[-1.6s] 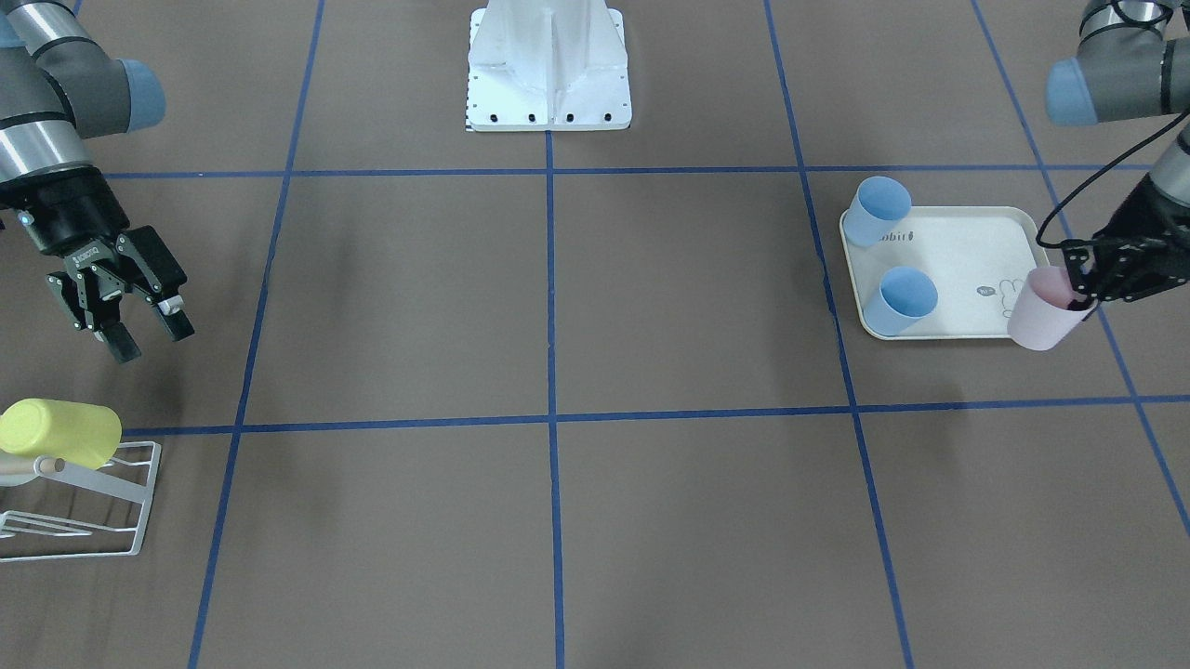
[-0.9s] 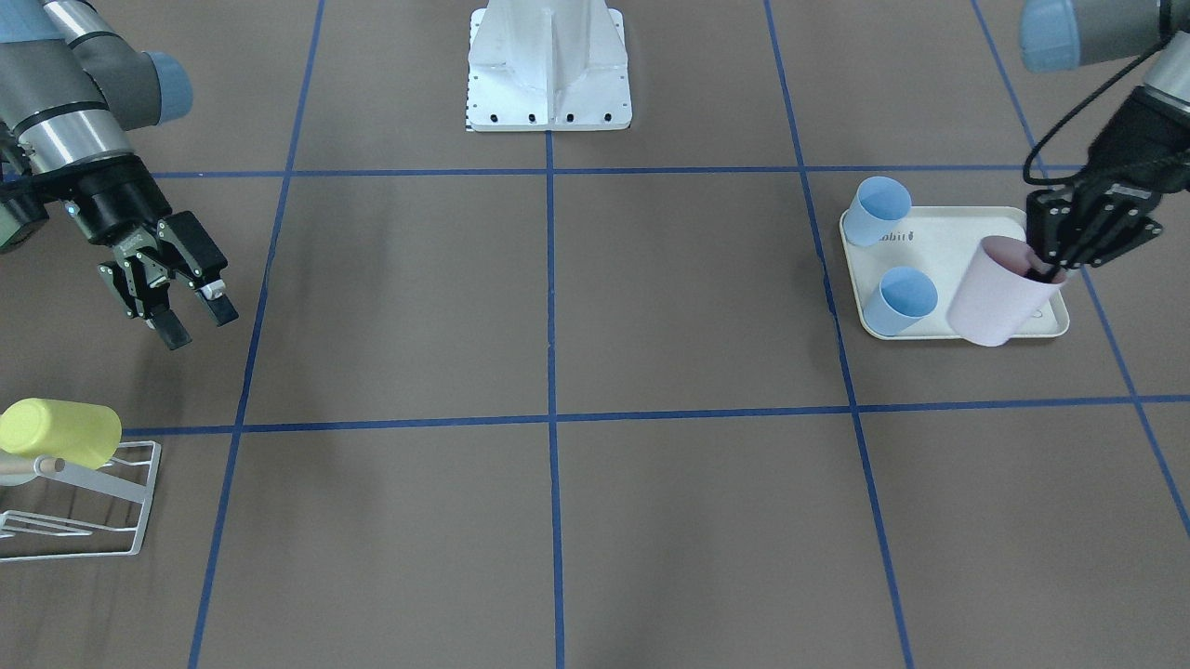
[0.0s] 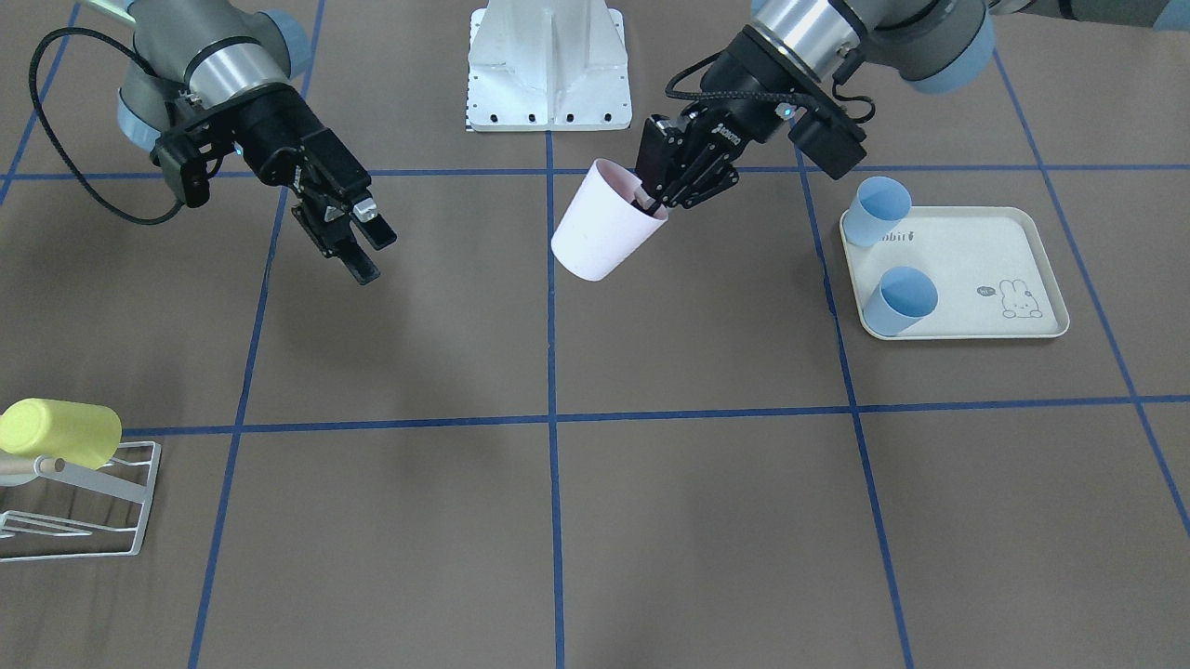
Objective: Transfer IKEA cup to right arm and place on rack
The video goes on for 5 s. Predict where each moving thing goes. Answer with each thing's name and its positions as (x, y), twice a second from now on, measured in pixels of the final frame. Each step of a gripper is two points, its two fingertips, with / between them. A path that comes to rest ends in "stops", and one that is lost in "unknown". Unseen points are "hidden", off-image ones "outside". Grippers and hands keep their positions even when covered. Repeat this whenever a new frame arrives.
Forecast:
pink cup: (604, 221) (580, 201) (556, 180) (532, 161) (518, 153) (510, 139) (504, 125) (503, 116) (503, 110) (508, 133) (408, 240)
robot's left gripper: (627, 230)/(626, 230) (564, 205)/(563, 204) (555, 193)/(555, 192) (540, 181)/(540, 179) (528, 172)/(528, 171) (521, 161)/(521, 160) (510, 143)/(510, 142) (506, 131)/(506, 130) (507, 134)/(507, 132) (531, 158)/(520, 121) (606, 215)/(587, 166)
robot's right gripper: (392, 247)/(377, 280) (446, 193)/(449, 228) (465, 151)/(480, 188) (468, 145)/(485, 182) (469, 142)/(487, 180) (472, 140)/(489, 178) (474, 136)/(491, 175) (470, 130)/(489, 169) (479, 143)/(490, 171) (492, 143)/(493, 177) (445, 228)/(426, 262)

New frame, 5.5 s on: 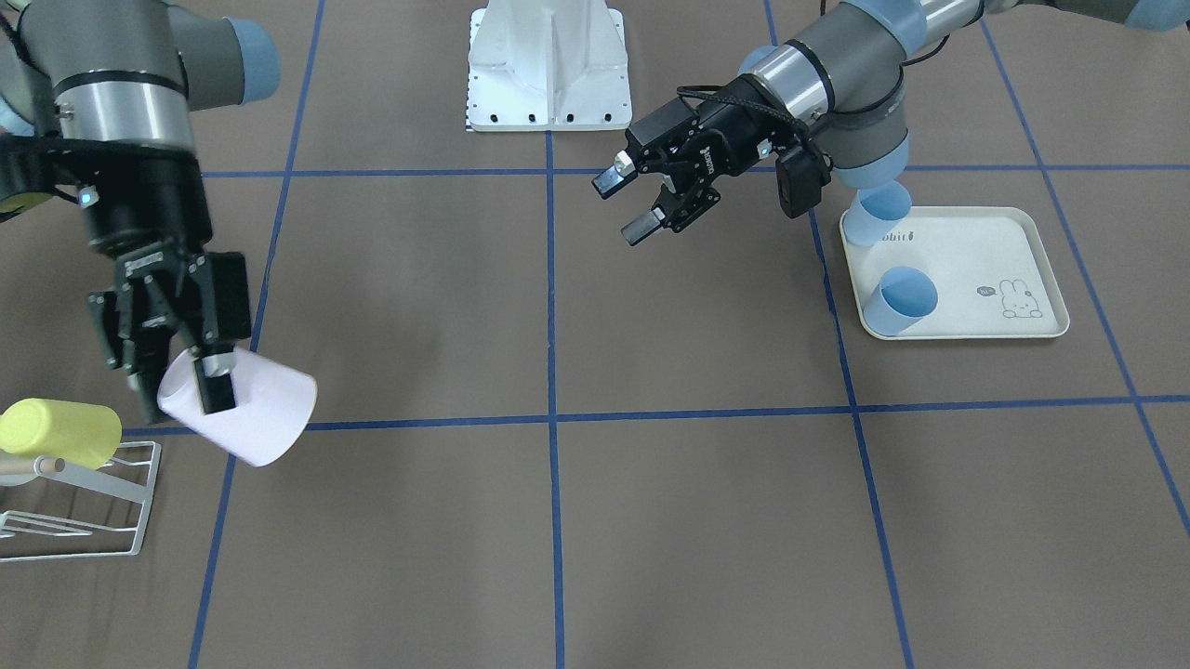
pink cup: (240, 403) (160, 446) (81, 489) (7, 528) (4, 524) (1, 521) (9, 524) (21, 529) (32, 533) stops
robot's left gripper: (624, 239)/(597, 194) (627, 243)/(600, 200) (626, 248)/(599, 207) (622, 250)/(593, 210) (619, 251)/(591, 211) (619, 252)/(591, 212) (621, 252)/(592, 212) (684, 304)/(634, 261) (895, 342)/(818, 310) (981, 288)/(910, 260) (997, 220)/(931, 203)
robot's right gripper: (224, 412)/(171, 422) outside outside outside outside outside outside (5, 536)/outside (35, 485)/outside (52, 432)/outside (96, 386)/(4, 389)

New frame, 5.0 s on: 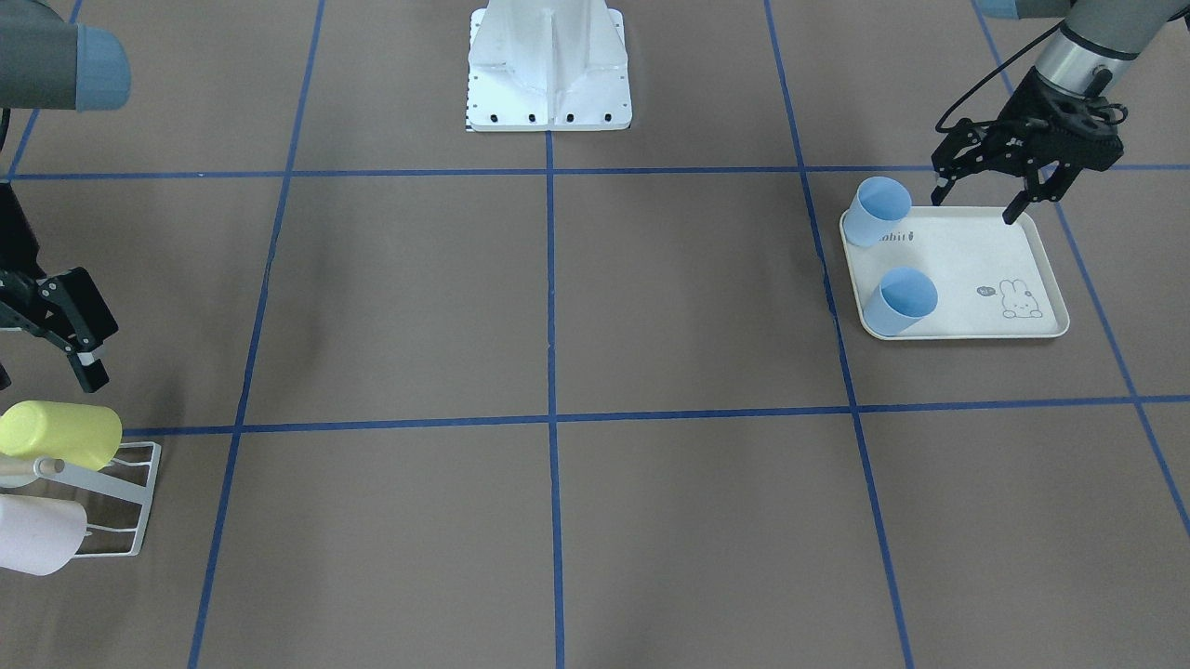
blue cup: (876, 210) (876, 210) (876, 210) (876, 210) (878, 206) (883, 192) (775, 244) (704, 193) (638, 143) (608, 114) (577, 84)
robot's left gripper: (1001, 221)/(934, 204) (929, 210)/(870, 198) (925, 209)/(867, 200) (929, 208)/(876, 201) (895, 200)/(890, 199) (907, 193)/(906, 193) (791, 254)/(789, 254) (700, 228)/(699, 228) (643, 151)/(643, 150) (602, 112)/(602, 111) (583, 97)/(583, 96)
robot's right gripper: (94, 390)/(2, 392) (108, 362)/(18, 368) (108, 357)/(19, 362) (113, 353)/(24, 359) (119, 348)/(31, 354) (218, 324)/(141, 332) (423, 255)/(365, 272) (516, 138)/(486, 173) (531, 86)/(515, 126) (532, 67)/(522, 109) (527, 58)/(523, 100)

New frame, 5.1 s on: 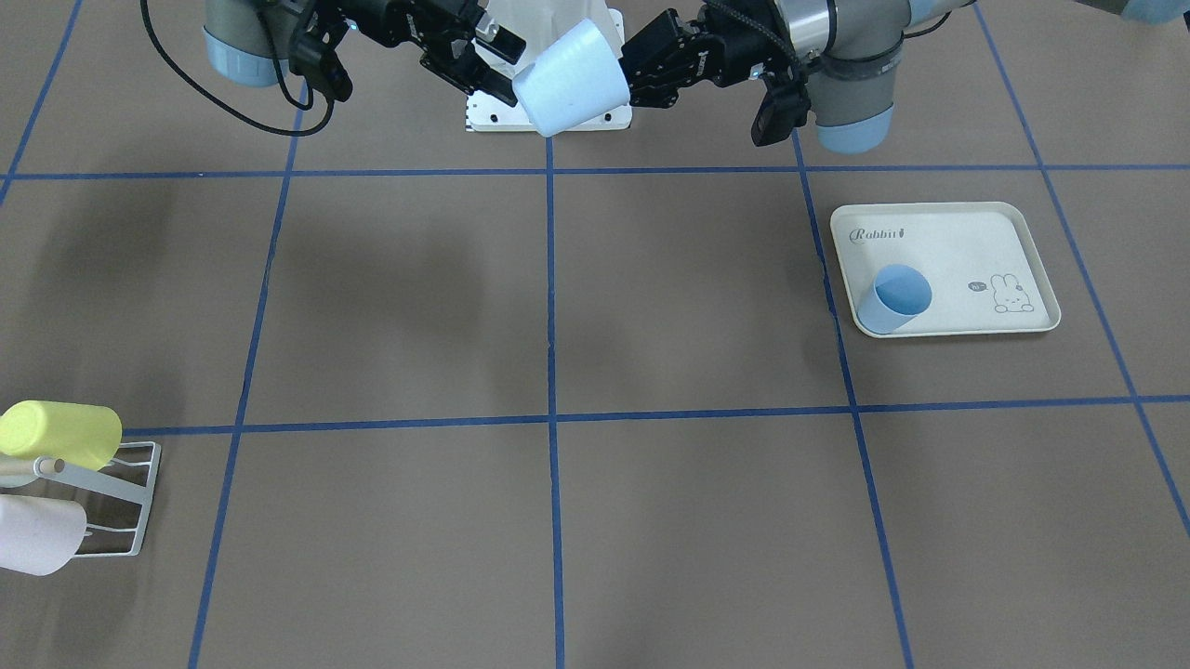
blue cup: (571, 78) (561, 74) (550, 70) (549, 72) (544, 90) (502, 160) (461, 229) (363, 319) (123, 460) hidden hidden
robot's left gripper: (581, 96)/(580, 95) (567, 88)/(567, 87) (557, 85)/(556, 83) (554, 83)/(554, 82) (563, 97)/(558, 65) (581, 111)/(573, 64) (623, 158)/(614, 114) (638, 183)/(623, 141) (640, 188)/(625, 147) stops
robot's right gripper: (525, 59)/(523, 101) (522, 68)/(523, 107) (524, 70)/(526, 106) (526, 76)/(528, 107) (523, 86)/(525, 111) (516, 89)/(520, 116) (480, 161)/(474, 193) (358, 302)/(323, 325) (89, 446)/(28, 444) outside outside

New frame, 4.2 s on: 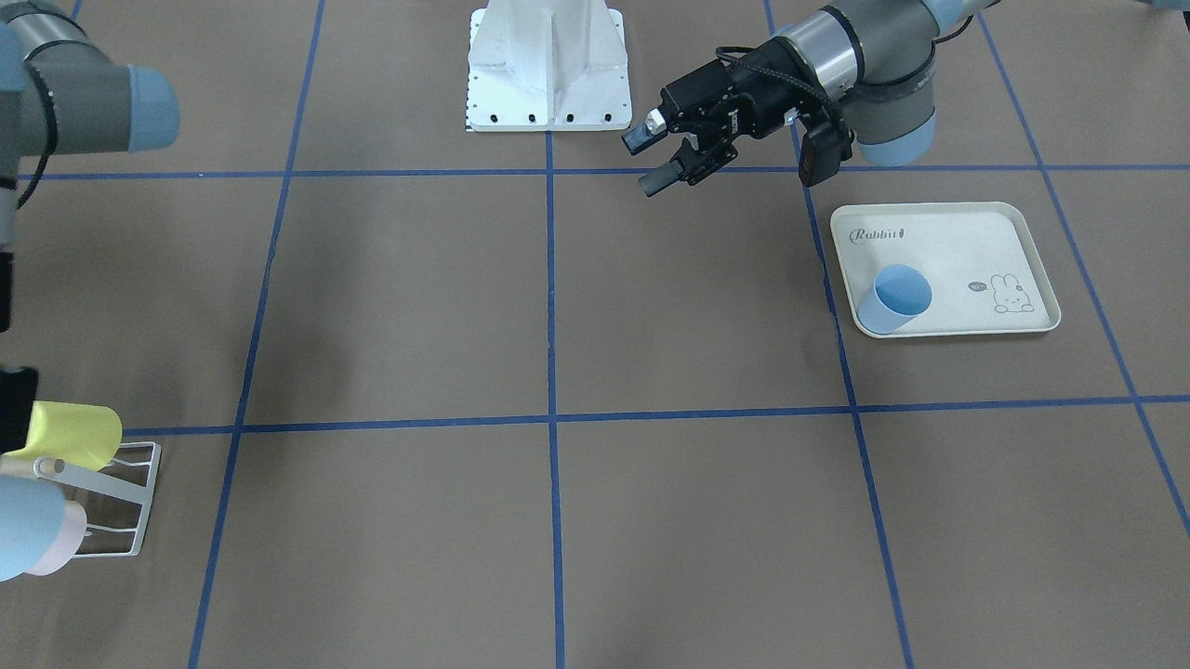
robot's left gripper: (641, 189)/(626, 149) (641, 191)/(626, 151) (641, 195)/(626, 156) (642, 198)/(627, 160) (641, 198)/(626, 161) (641, 198)/(625, 161) (640, 198)/(625, 161) (640, 198)/(625, 160) (640, 197)/(625, 160) (641, 196)/(626, 158) (714, 217)/(695, 176)

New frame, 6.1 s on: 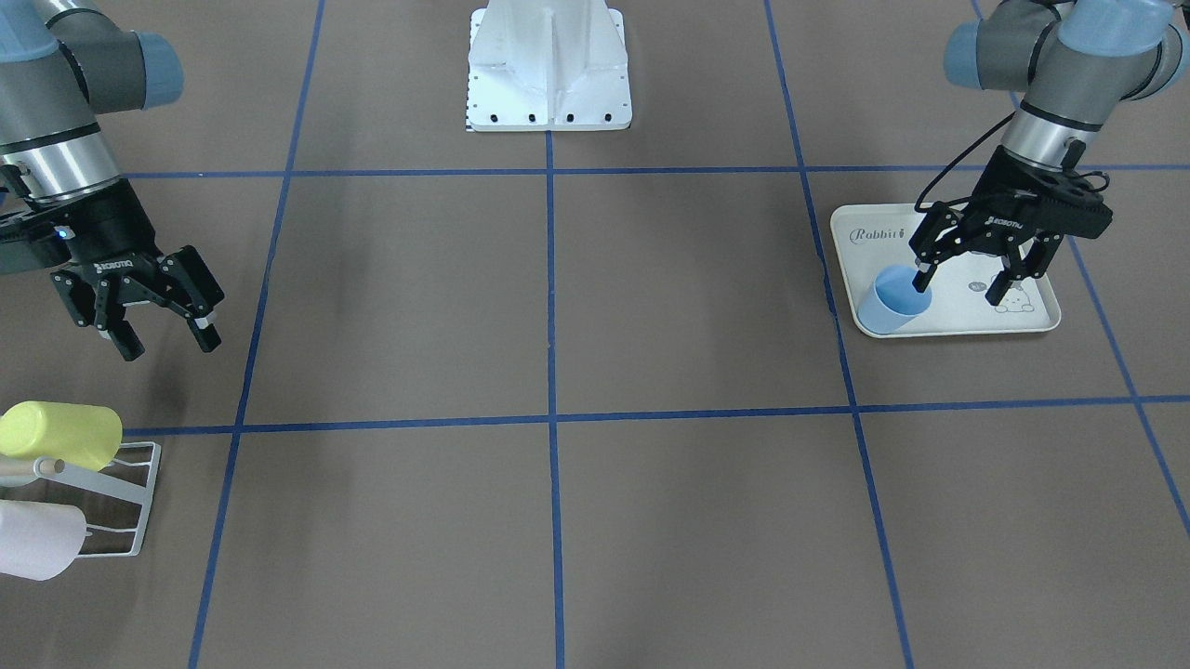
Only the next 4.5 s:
blue cup: (894, 299) (894, 299) (894, 299) (894, 284) (893, 268) (809, 247) (674, 224) (610, 187) (598, 141) (589, 106)
robot's left gripper: (987, 303)/(920, 291) (988, 311)/(923, 302) (958, 304)/(901, 294) (925, 300)/(900, 296) (909, 280)/(907, 280) (876, 275)/(874, 275) (694, 245)/(692, 244) (615, 221)/(613, 220) (604, 158)/(604, 157) (587, 126)/(587, 125)
robot's right gripper: (212, 351)/(140, 359) (238, 341)/(167, 350) (239, 338)/(169, 347) (234, 333)/(164, 342) (235, 321)/(167, 333) (333, 285)/(272, 303) (465, 204)/(415, 235) (507, 103)/(488, 150) (501, 76)/(499, 124) (501, 73)/(501, 120)

